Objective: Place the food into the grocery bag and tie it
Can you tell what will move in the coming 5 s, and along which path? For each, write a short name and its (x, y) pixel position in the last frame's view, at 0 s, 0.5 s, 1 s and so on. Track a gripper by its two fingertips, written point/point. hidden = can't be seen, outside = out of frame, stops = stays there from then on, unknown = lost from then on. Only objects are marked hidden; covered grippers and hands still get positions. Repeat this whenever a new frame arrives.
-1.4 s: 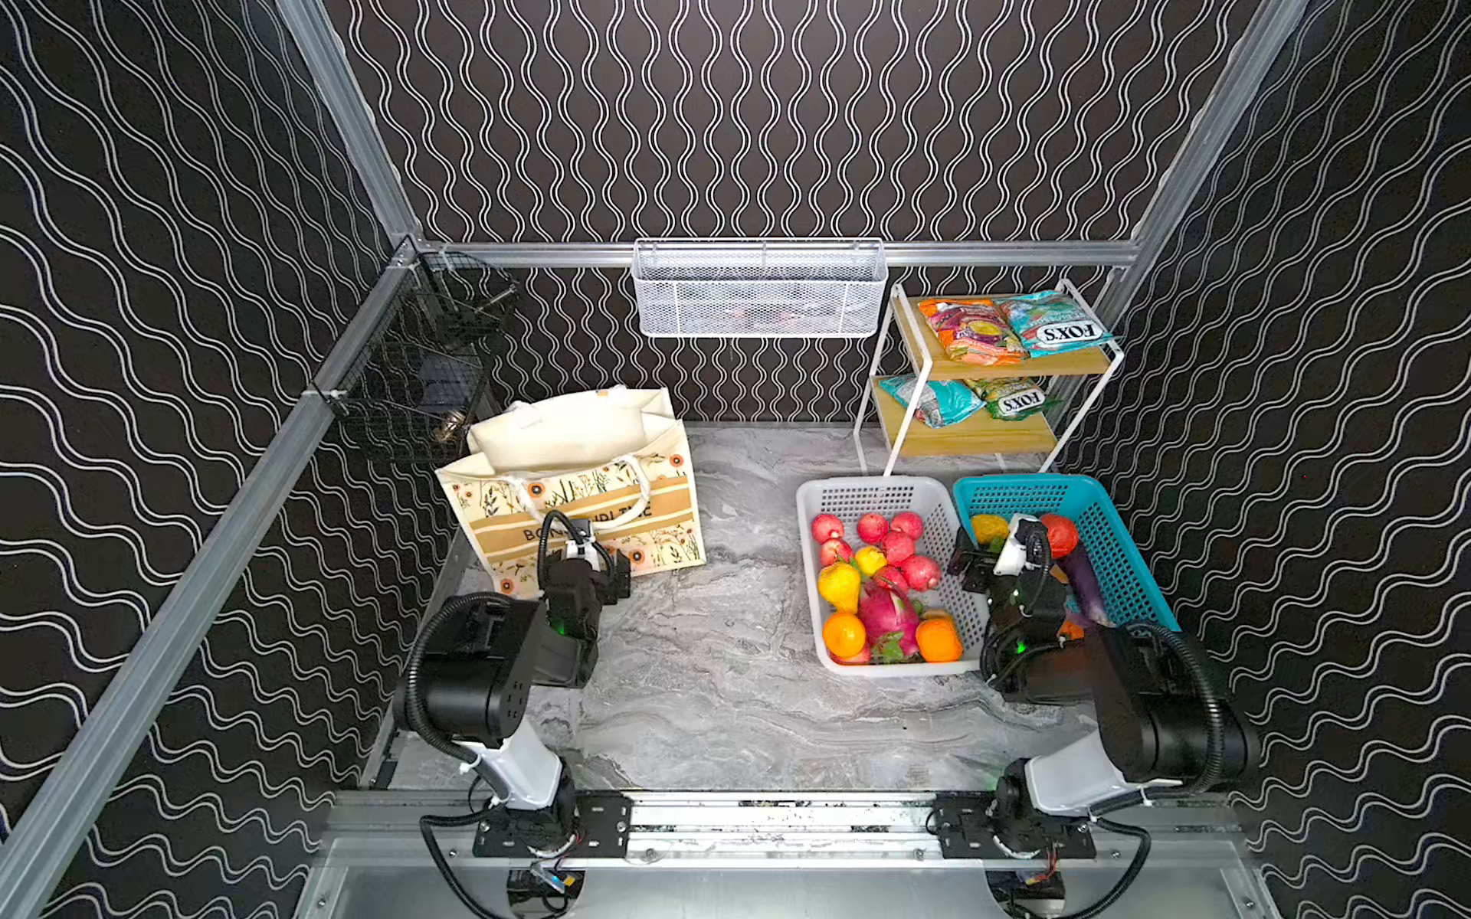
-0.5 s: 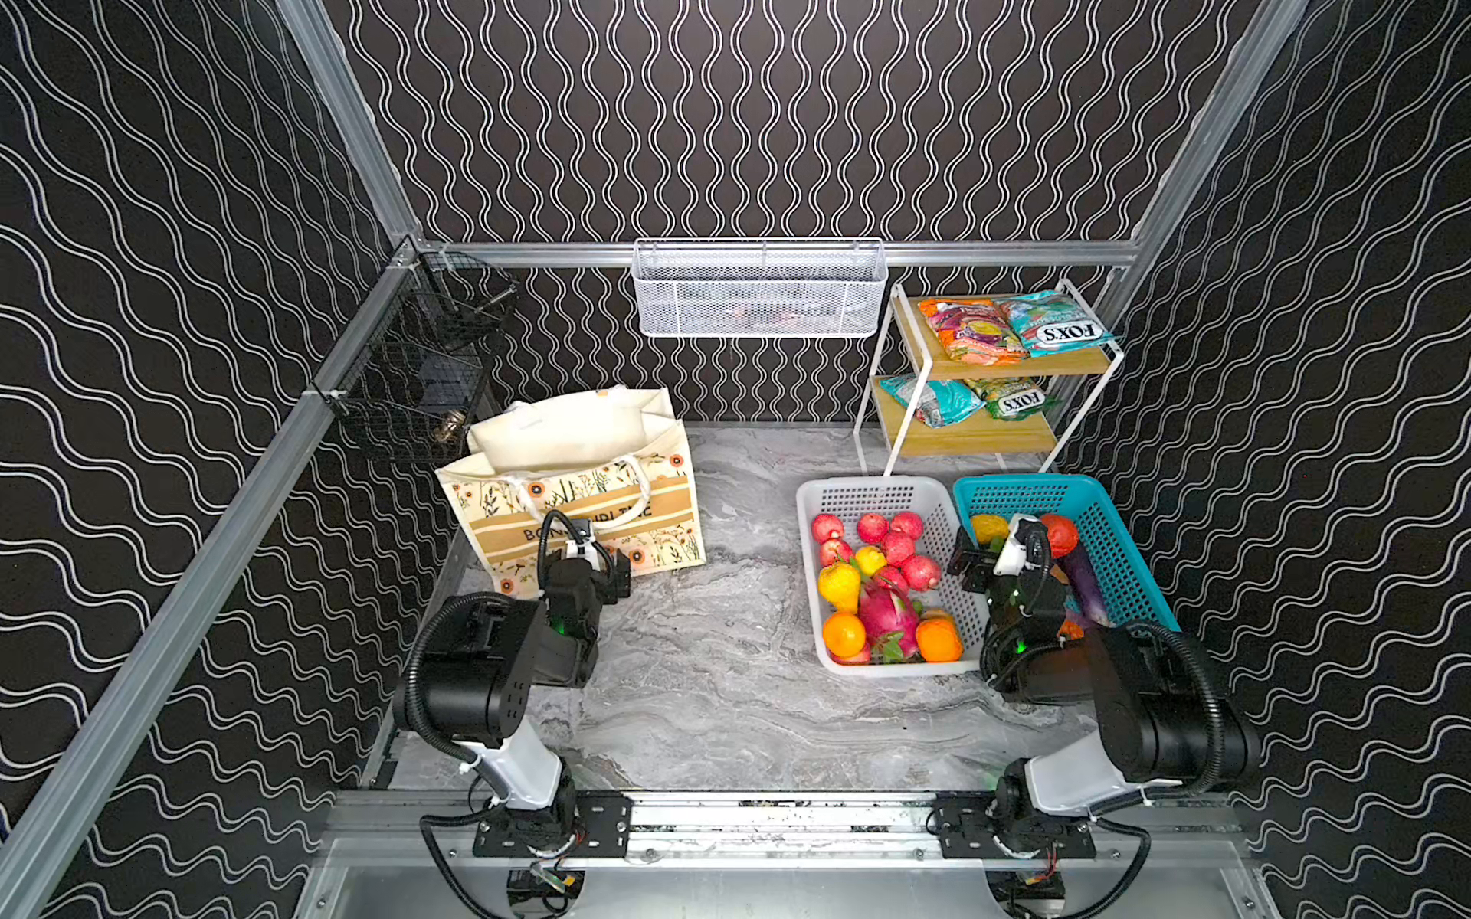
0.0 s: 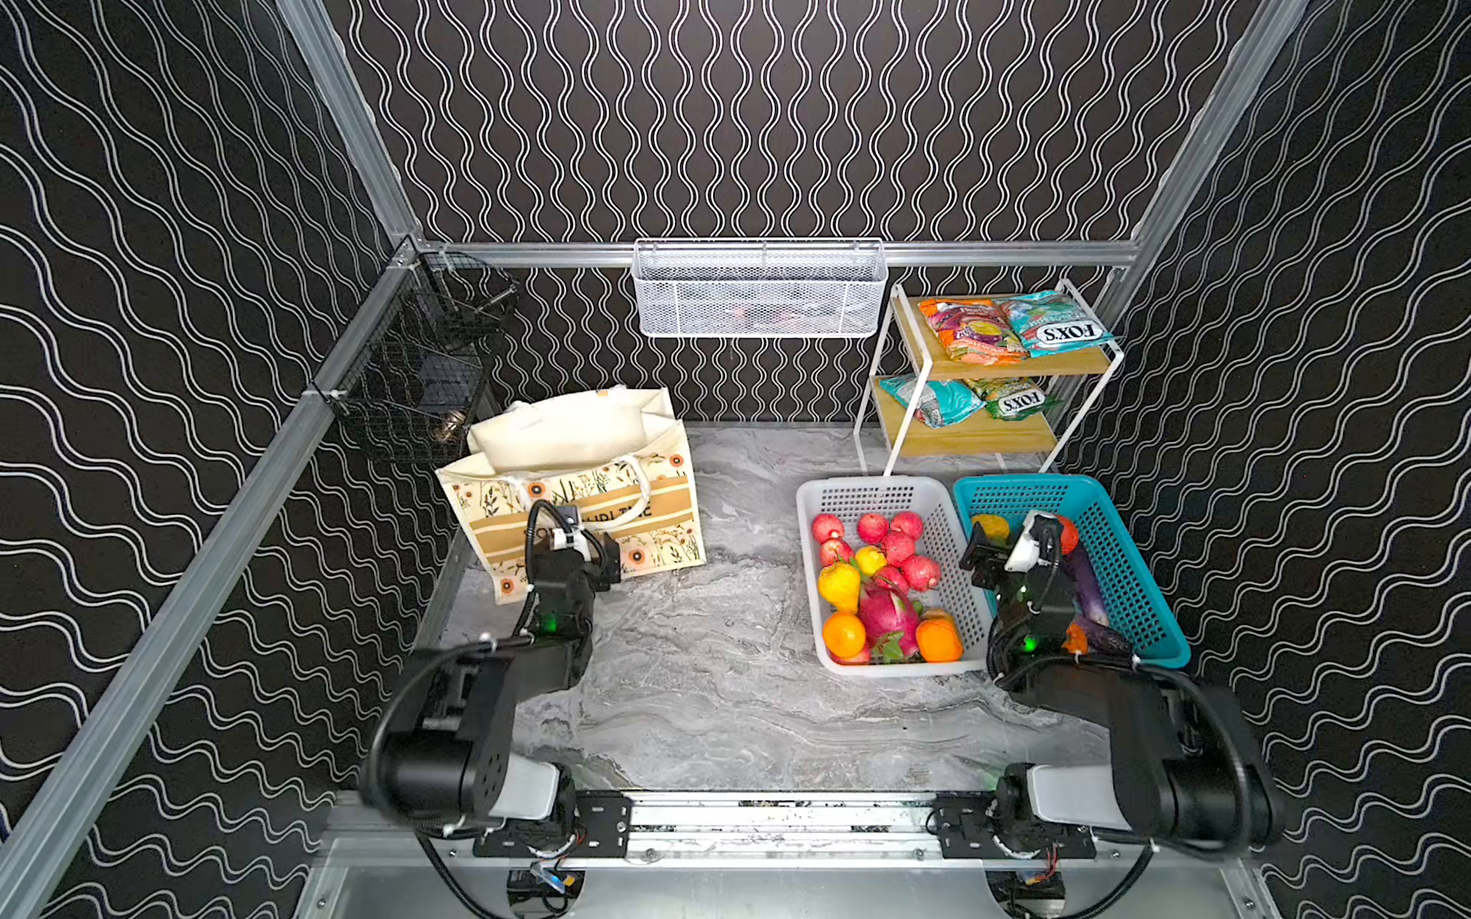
cream floral grocery bag: (577, 492) (577, 492) (577, 492) (577, 492) (577, 492) (577, 492) (578, 492) (579, 492) (591, 502) (619, 541) (649, 589)
robot's left gripper: (552, 538)/(605, 535) (509, 588)/(552, 563) (495, 622)/(534, 587) (518, 607)/(558, 551) (540, 528)/(572, 471) (564, 495)/(586, 440) (575, 491)/(592, 443) (570, 493)/(577, 472) (578, 500)/(579, 500) (602, 540)/(602, 539) (618, 580)/(619, 580)
robot's right gripper: (978, 527)/(1033, 538) (1007, 490)/(1047, 516) (920, 518)/(957, 534) (832, 570)/(871, 567) (803, 581)/(845, 573) (823, 577)/(866, 571) (815, 585)/(860, 575) (808, 589)/(854, 577) (817, 575)/(863, 563) (837, 555)/(883, 544) (809, 532)/(855, 515)

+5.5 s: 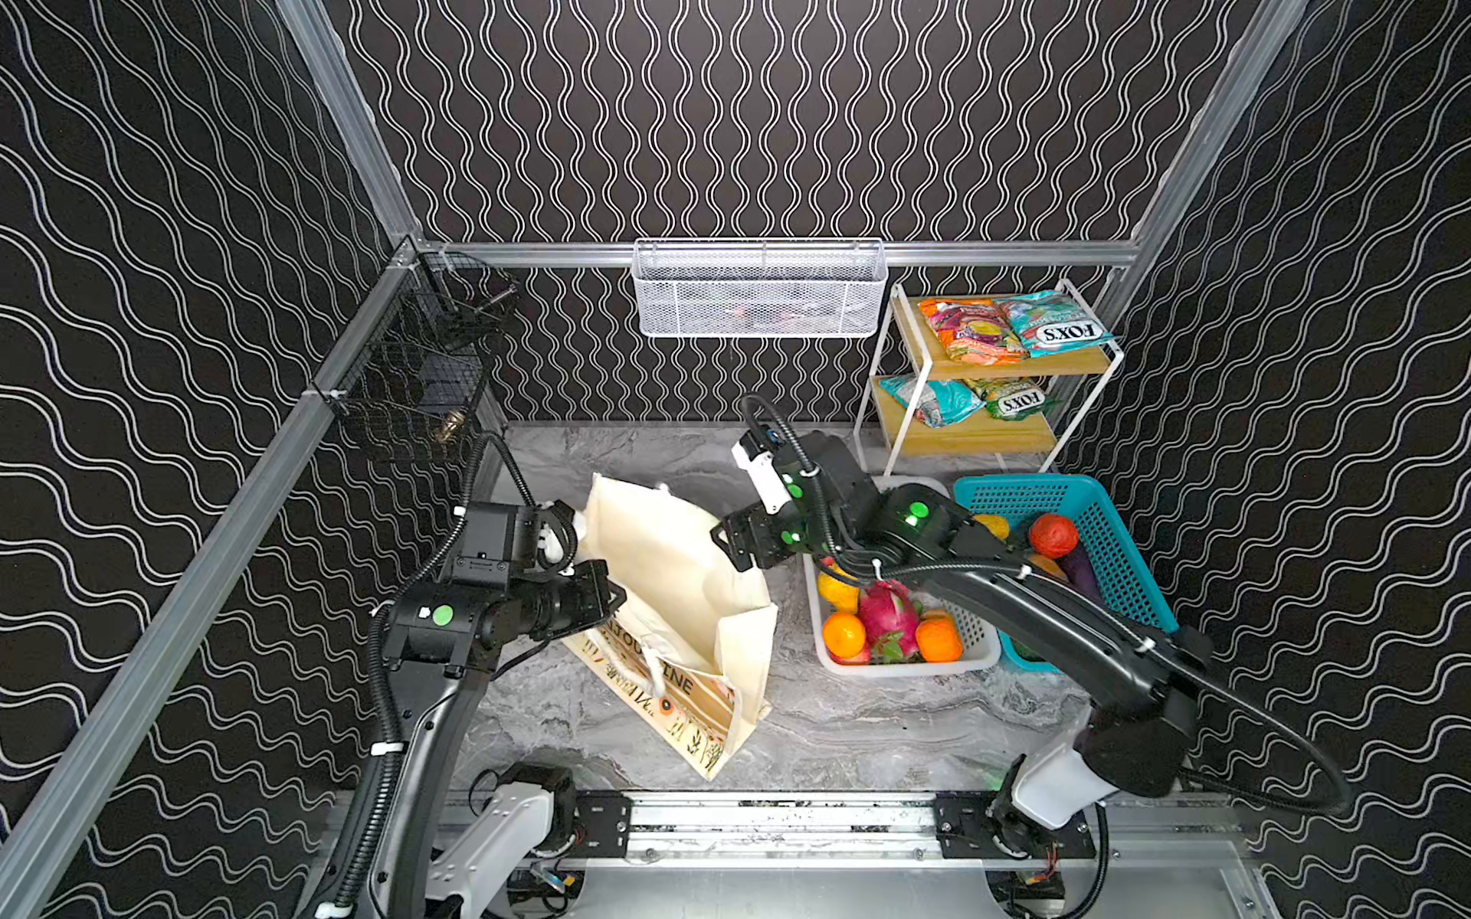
cream floral grocery bag: (669, 620) (673, 630) (683, 625) (696, 612) (700, 616) (722, 586) (722, 602) stops
robot's left gripper: (624, 595)/(624, 595) (629, 600)/(630, 600) (650, 579)/(651, 579) (670, 557)/(671, 557) (669, 581)/(669, 581) (622, 567)/(623, 567) (576, 587)/(577, 587) (604, 568)/(605, 568) (616, 569)/(636, 561) (629, 566)/(630, 565) (621, 573)/(621, 573)
robot's right gripper: (716, 536)/(762, 509) (691, 553)/(726, 527) (762, 537)/(764, 537) (760, 497)/(784, 494) (737, 553)/(757, 545) (819, 525)/(819, 525) (850, 533)/(851, 533) (824, 534)/(825, 534) (782, 548)/(793, 546) (780, 548)/(787, 547) (793, 550)/(793, 550)

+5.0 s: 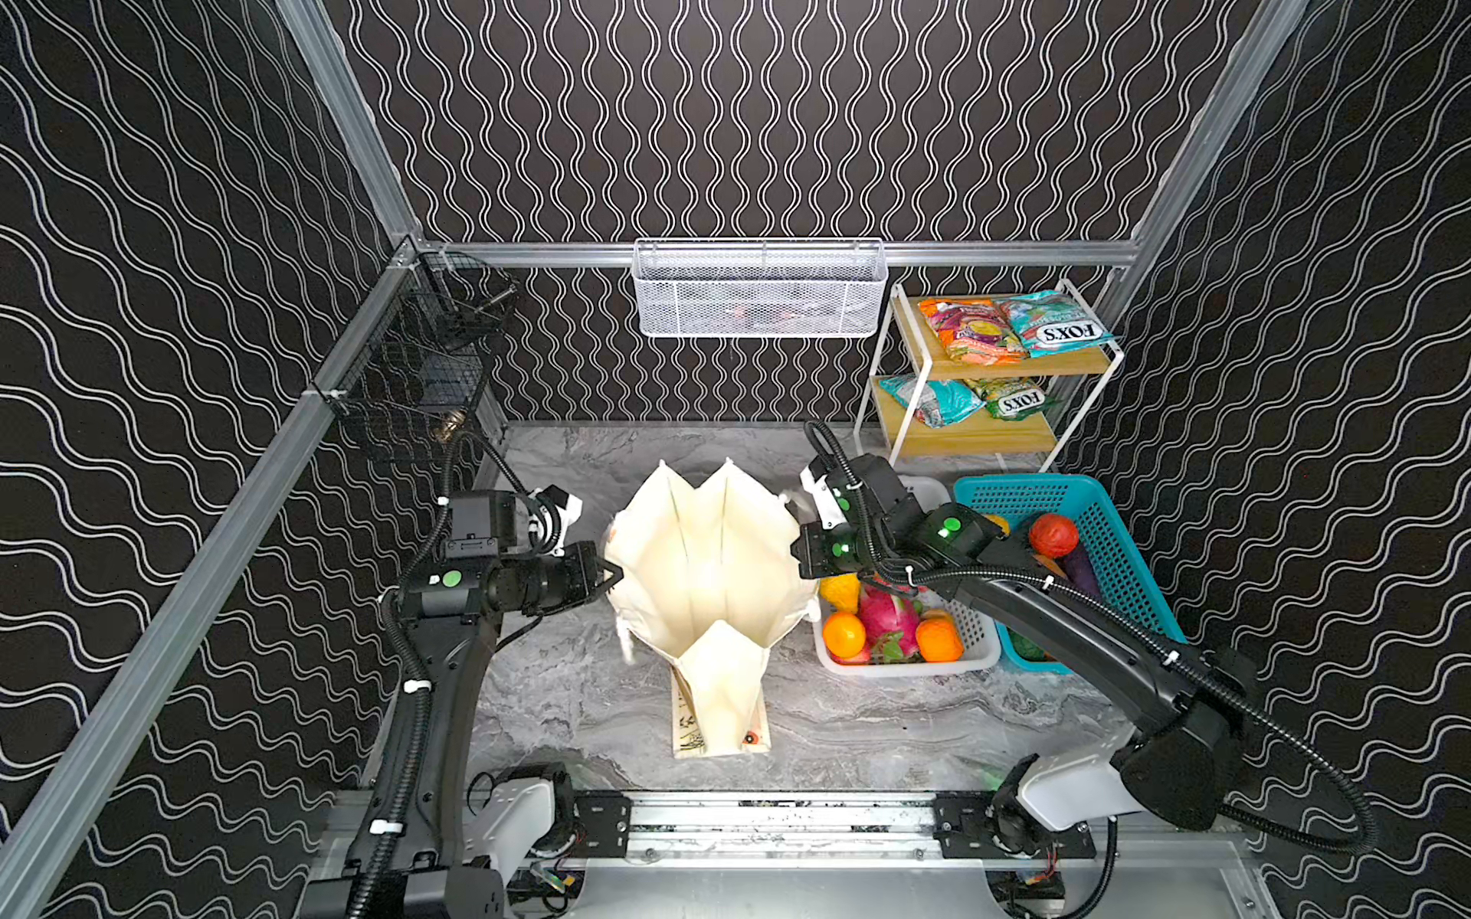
orange with green leaves: (843, 634) (843, 634) (843, 634) (843, 634) (843, 634) (843, 634) (844, 634) (849, 628) (867, 580) (868, 490) (725, 540)
robot's right gripper: (793, 550)/(793, 550) (771, 545)/(797, 539) (788, 501)/(845, 493) (870, 560)/(926, 567) (843, 620)/(895, 627) (824, 627)/(877, 635) (824, 624)/(867, 632) (833, 628)/(859, 633) (866, 571)/(893, 578) (854, 460)/(883, 463) (705, 545)/(731, 538)

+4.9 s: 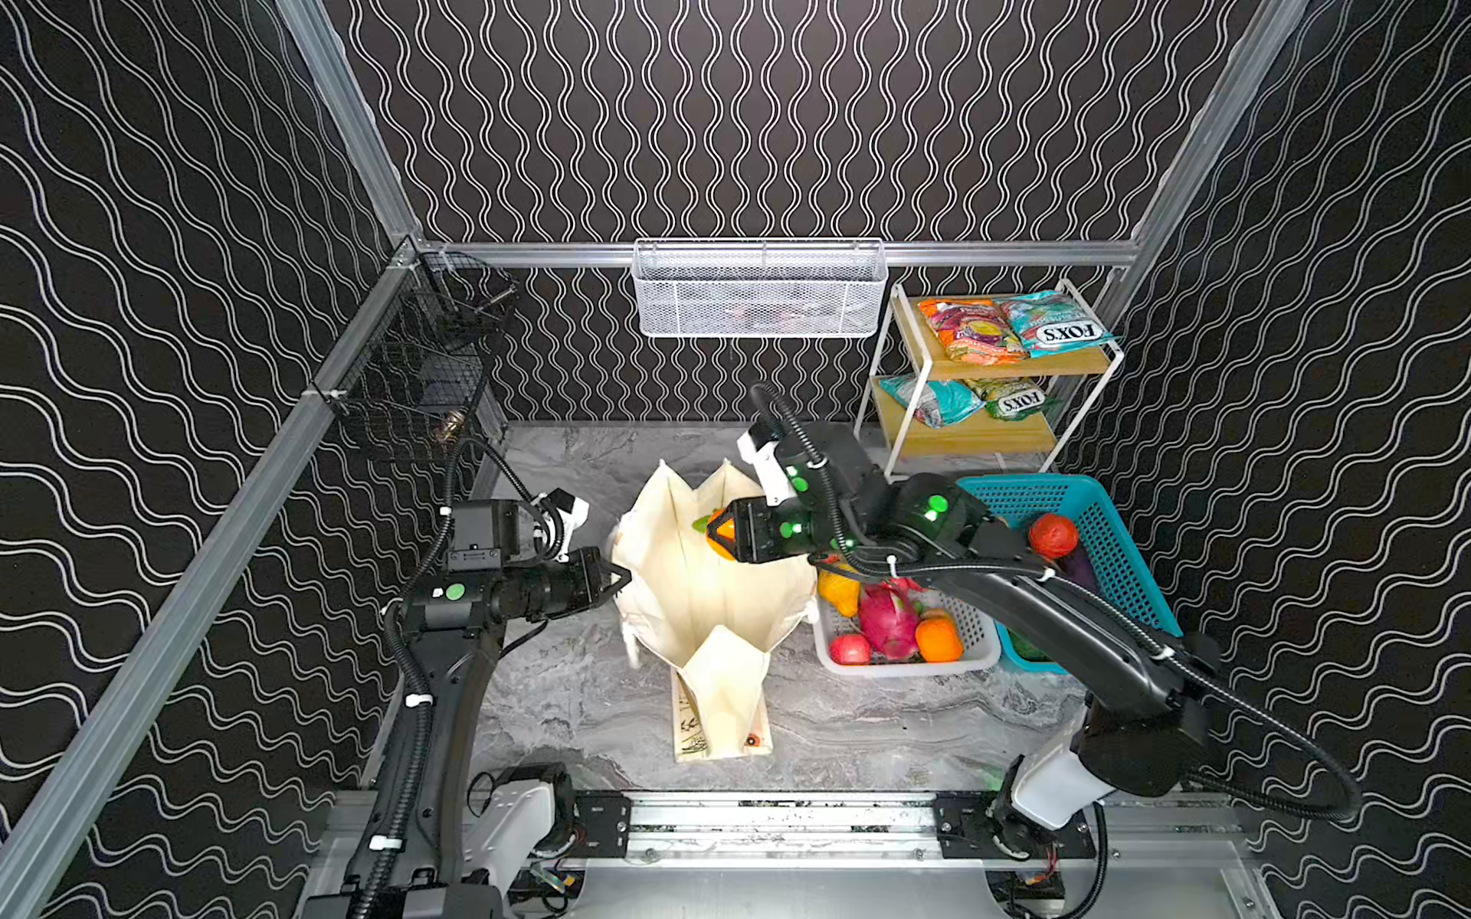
orange with green leaves: (726, 535) (716, 568) (708, 593) hidden (708, 620) stops
robot's right gripper: (713, 530)/(740, 524) (691, 584)/(717, 575) (698, 607)/(723, 596) (708, 626)/(736, 614) (698, 622)/(742, 600) (686, 560)/(743, 533) (799, 509)/(867, 486) (877, 563)/(942, 561) (903, 632)/(968, 634) stops

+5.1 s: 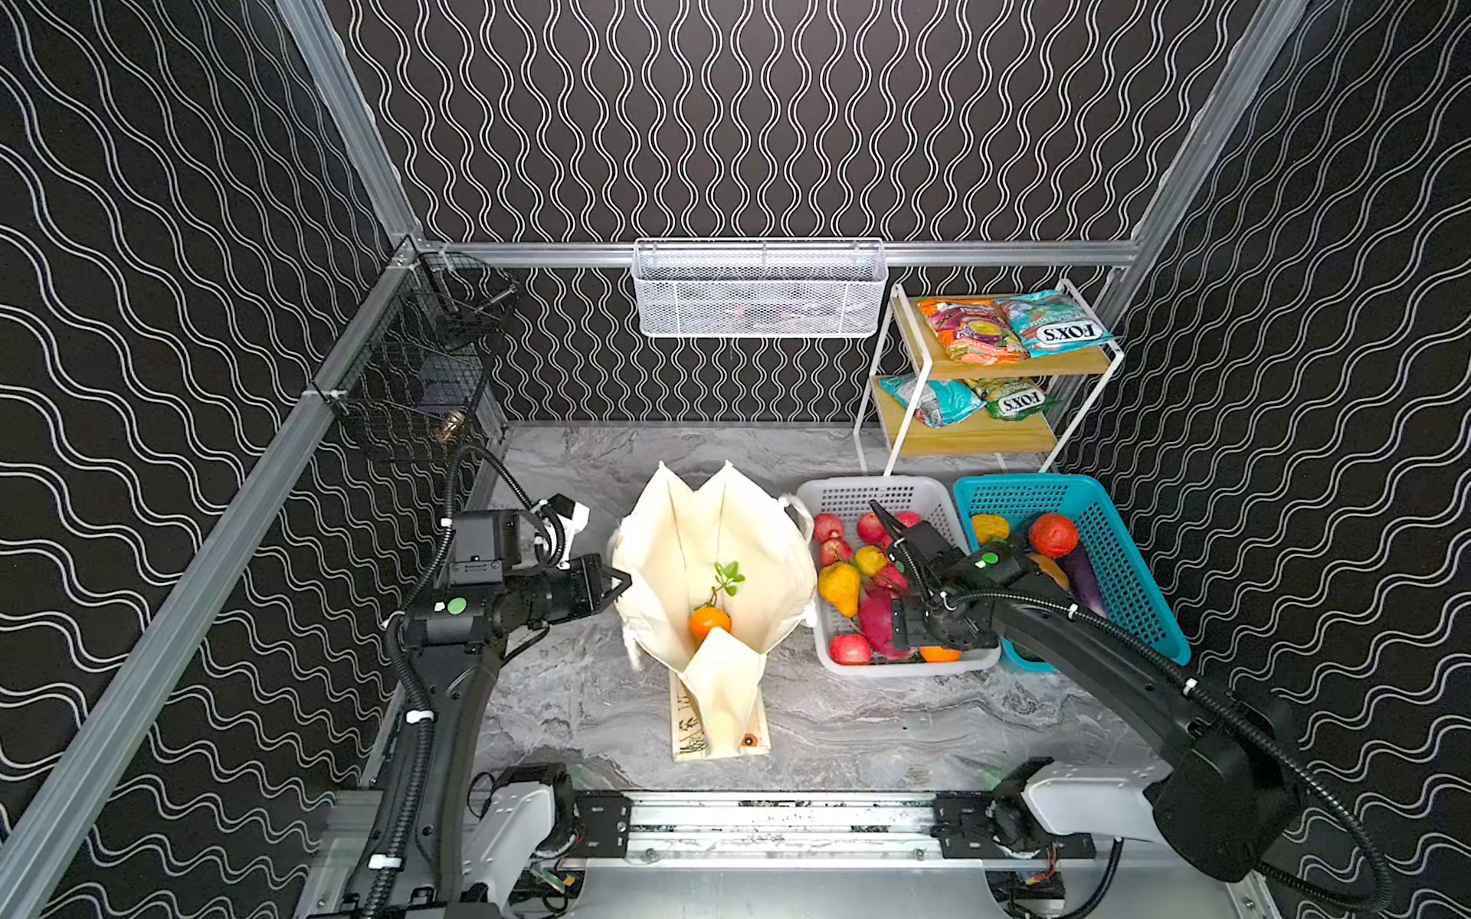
plain orange: (938, 639) (938, 639) (938, 639) (938, 641) (938, 635) (887, 568) hidden (703, 604) hidden hidden hidden
robot's right gripper: (906, 636)/(963, 632) (912, 637)/(970, 631) (918, 653)/(968, 646) (916, 648)/(964, 642) (922, 640)/(956, 636) (905, 556)/(941, 556) (747, 526)/(782, 516) (688, 602)/(719, 589) (712, 637)/(741, 623) stops

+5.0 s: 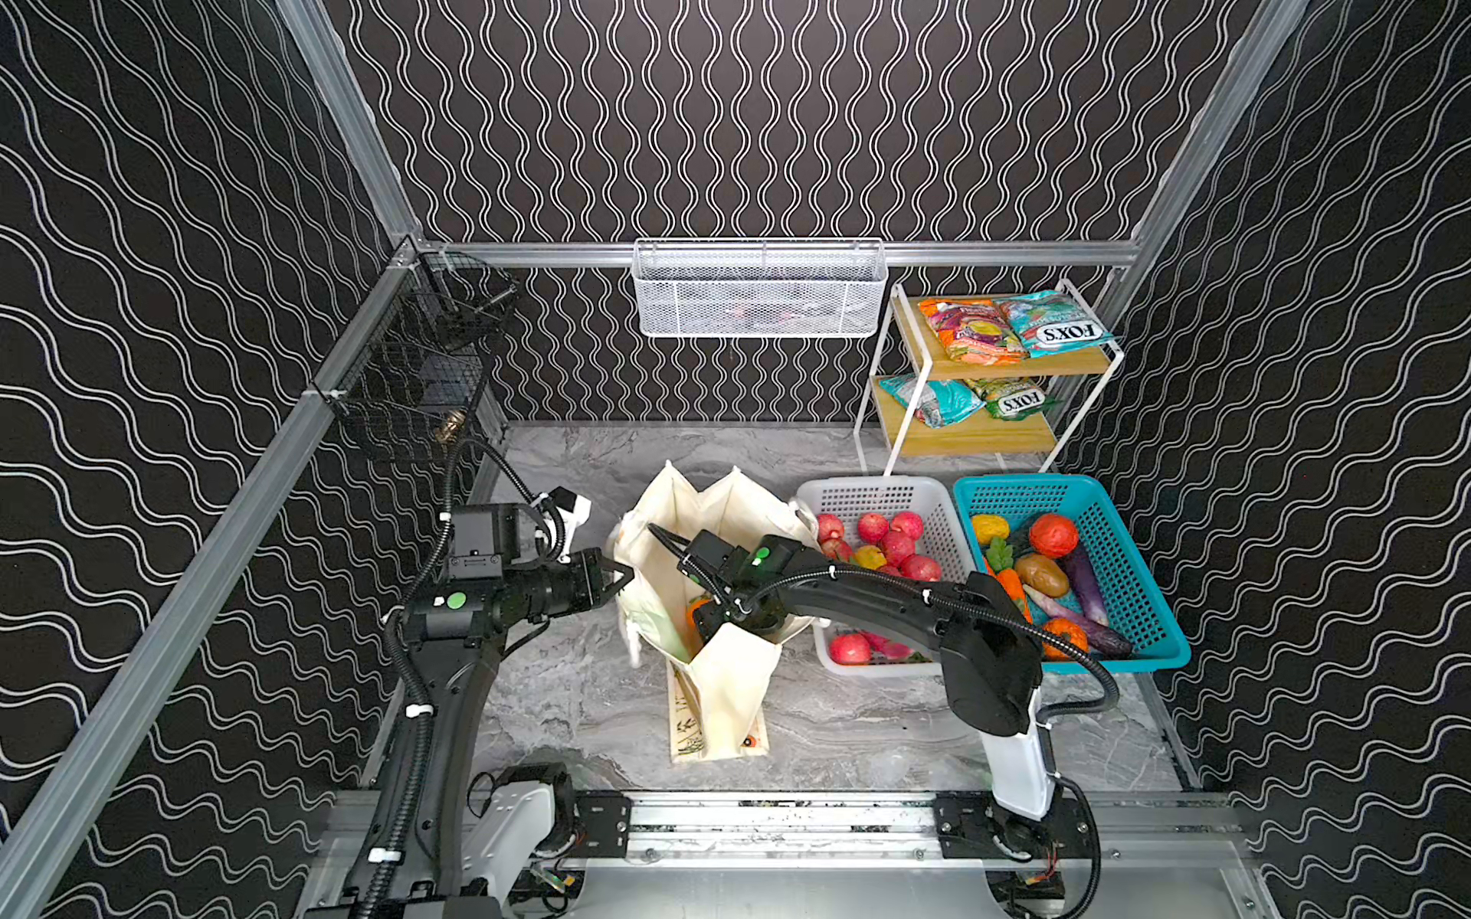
robot's right gripper: (711, 640)/(750, 621) (694, 606)/(751, 585) (704, 541)/(769, 522) (805, 516)/(874, 506) (877, 580)/(941, 579) (847, 596)/(899, 589) (834, 600)/(882, 580) (839, 600)/(875, 573) (833, 597)/(863, 569) stops

